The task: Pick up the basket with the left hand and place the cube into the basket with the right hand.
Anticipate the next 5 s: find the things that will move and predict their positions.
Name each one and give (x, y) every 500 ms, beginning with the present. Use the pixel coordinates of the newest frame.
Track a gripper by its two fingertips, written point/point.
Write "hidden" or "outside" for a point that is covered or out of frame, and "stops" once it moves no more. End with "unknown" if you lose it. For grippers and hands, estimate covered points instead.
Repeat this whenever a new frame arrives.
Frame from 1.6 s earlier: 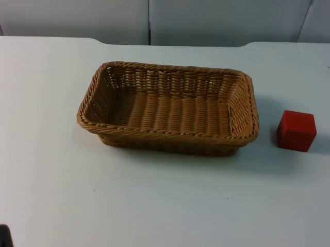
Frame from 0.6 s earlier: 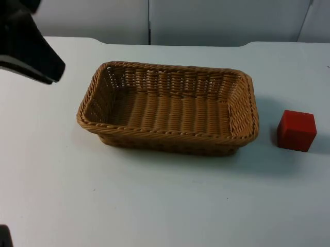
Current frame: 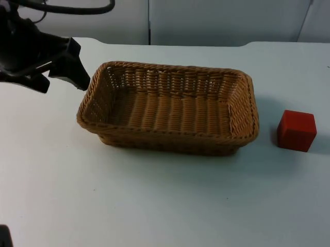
brown wicker basket: (168, 108) (163, 109) (158, 109) (155, 103) (155, 85) (155, 78) (154, 73) (153, 71) (152, 66) (151, 52) (154, 40)
left gripper: (86, 89)/(45, 92) (90, 98)/(66, 100) (94, 104)/(82, 106) (90, 97)/(78, 98) (87, 72)/(74, 74) (86, 64)/(73, 66) (84, 60)/(72, 62) (84, 58)/(71, 60) (82, 55)/(69, 57) (79, 48)/(66, 51) (79, 41)/(66, 45)

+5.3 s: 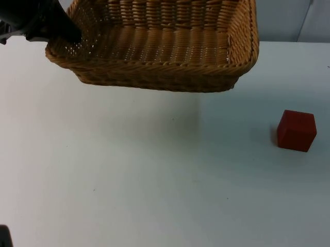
brown wicker basket: (154, 40) (154, 40) (154, 40) (154, 40) (154, 40) (154, 40) (154, 40) (154, 39) (154, 39) (154, 44) (154, 48)
red cube: (296, 131) (296, 131) (296, 131) (296, 131) (296, 131) (299, 116) (303, 92) (305, 78) hidden hidden (141, 54)
right gripper: outside outside outside outside (280, 122)/(329, 126) (283, 107)/(328, 110) (288, 82)/(325, 85) (291, 67)/(324, 69) outside outside (181, 2)/(227, 4)

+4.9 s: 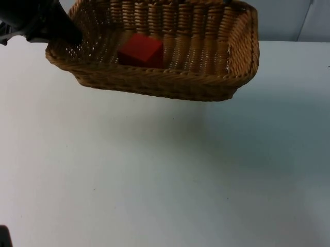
brown wicker basket: (154, 48) (154, 47) (157, 67) (162, 92) (166, 112) stops
red cube: (141, 54) (141, 54) (145, 74) (150, 99) (154, 118) stops
left gripper: (79, 43)/(67, 47) (79, 43)/(67, 47) (86, 62)/(73, 65) (94, 85)/(82, 88) (101, 104)/(88, 106) outside outside outside outside outside outside

